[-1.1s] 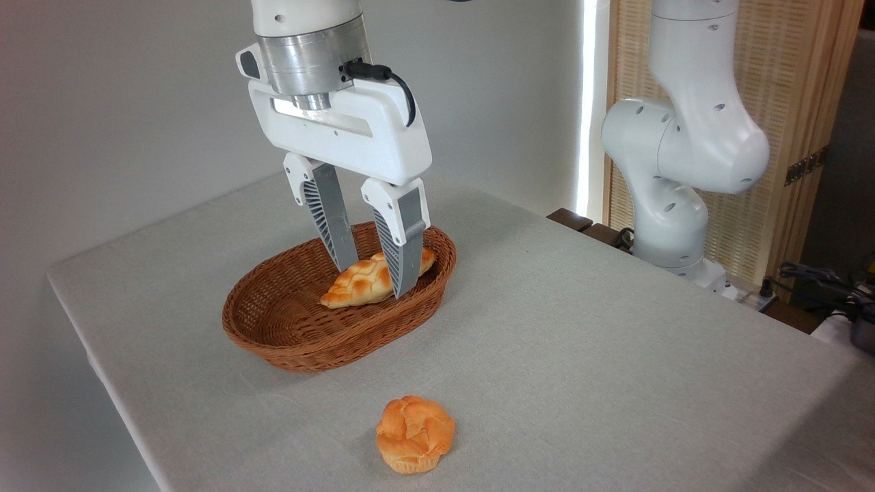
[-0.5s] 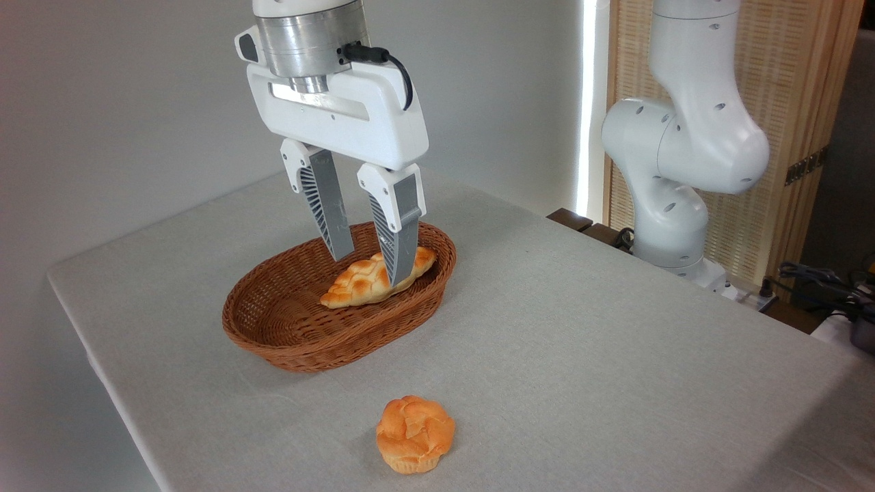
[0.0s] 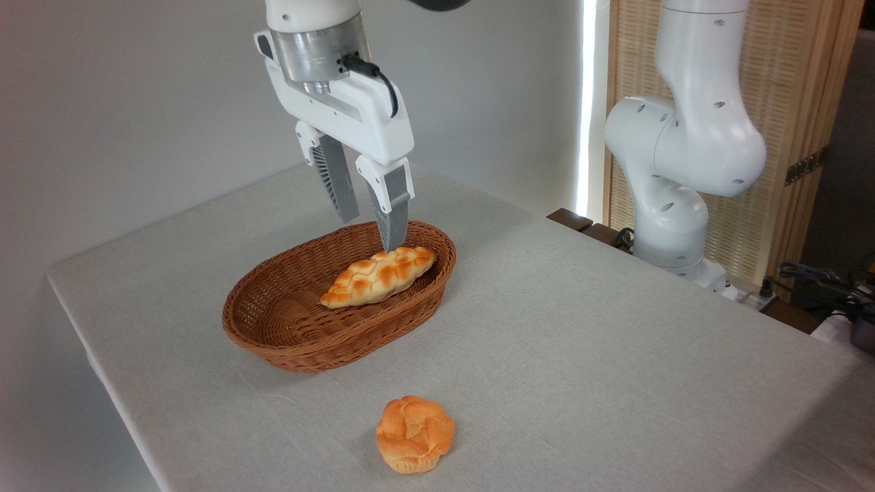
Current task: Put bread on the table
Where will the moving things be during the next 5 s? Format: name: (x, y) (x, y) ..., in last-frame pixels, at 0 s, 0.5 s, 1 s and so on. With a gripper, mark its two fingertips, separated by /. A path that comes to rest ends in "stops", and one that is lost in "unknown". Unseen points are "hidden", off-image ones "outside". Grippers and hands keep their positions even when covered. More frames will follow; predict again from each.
braided bread loaf: (377, 277) (379, 278) (380, 279) (378, 273) (374, 263) (371, 254) (398, 272) (446, 309) (494, 346) (513, 365) (513, 365)
robot gripper: (349, 221)/(392, 253) (365, 246)/(395, 270) (381, 270)/(398, 288) (383, 271)/(397, 286) (377, 256)/(393, 270) (372, 241)/(389, 255) (396, 258)/(414, 272) (442, 297)/(460, 311) (487, 336)/(506, 350) (465, 317)/(505, 350) (370, 240)/(419, 269)

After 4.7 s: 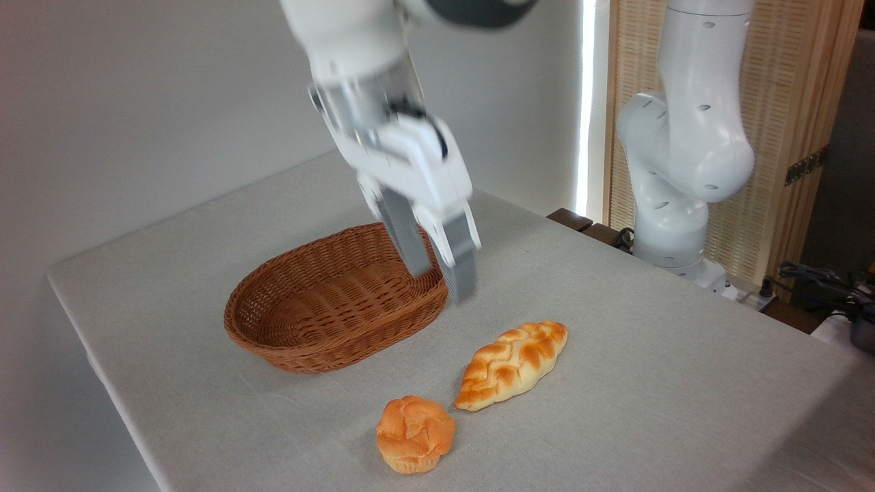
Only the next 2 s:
robot gripper: (420, 276)/(462, 305) (338, 216)/(390, 246) (337, 228)/(391, 258) (336, 232)/(390, 262) (329, 229)/(381, 259)

